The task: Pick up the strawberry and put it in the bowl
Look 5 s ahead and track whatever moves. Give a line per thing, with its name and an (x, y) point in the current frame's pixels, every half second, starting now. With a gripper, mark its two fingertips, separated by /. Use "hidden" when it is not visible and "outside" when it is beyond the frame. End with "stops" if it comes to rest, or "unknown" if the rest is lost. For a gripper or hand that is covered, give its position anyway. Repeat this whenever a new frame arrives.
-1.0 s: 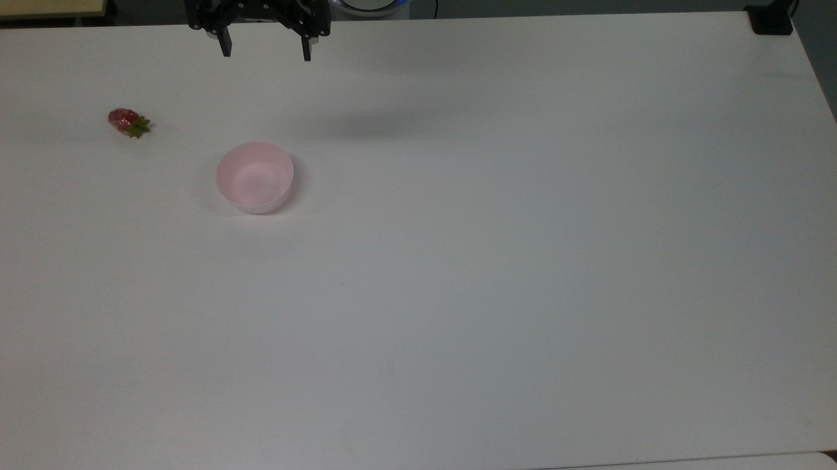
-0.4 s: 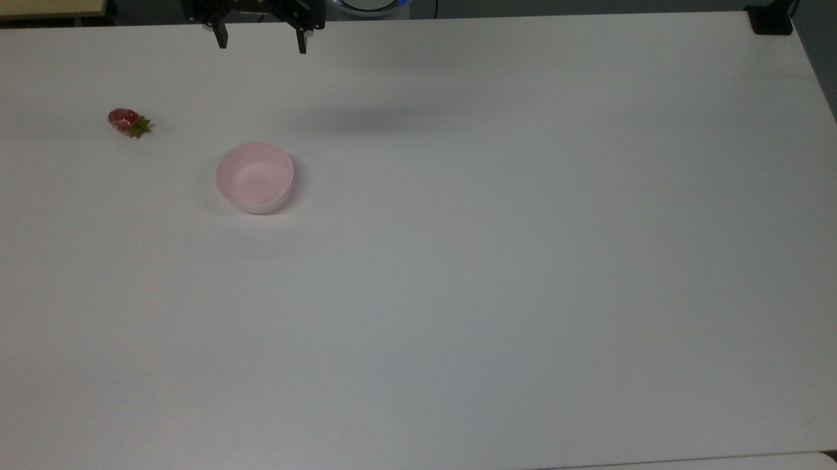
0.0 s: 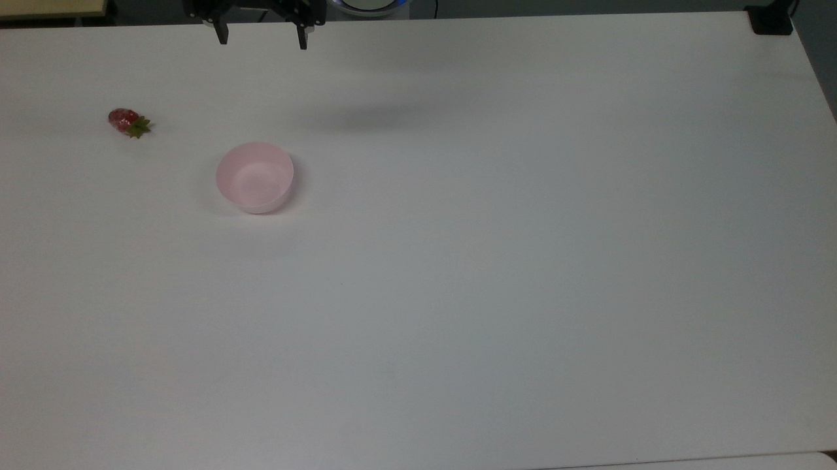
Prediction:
red strawberry: (129, 123) (129, 123) (129, 123) (129, 123) (129, 123) (129, 123) (125, 118) (112, 102) (142, 97) (228, 130) (256, 165)
gripper: (228, 41)/(300, 48) (196, 41)/(268, 42) (125, 106)/(185, 83) (109, 133)/(155, 106) (107, 143)/(142, 120) (119, 142)/(143, 125) (120, 140)/(139, 126) (111, 132)/(129, 120) (100, 95)/(123, 82) (259, 158)/(280, 143) (239, 177)/(266, 159)

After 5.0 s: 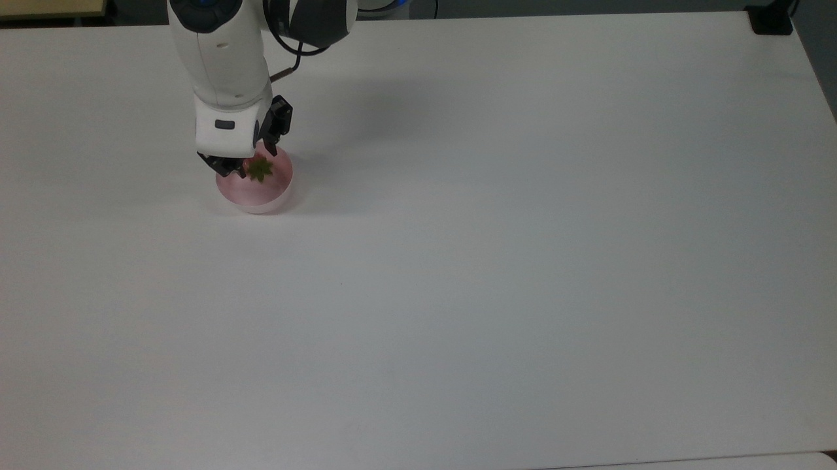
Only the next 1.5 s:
gripper: (239, 177)/(266, 160) (215, 164)/(275, 149) (218, 47)/(290, 56) (243, 32)/(316, 43)

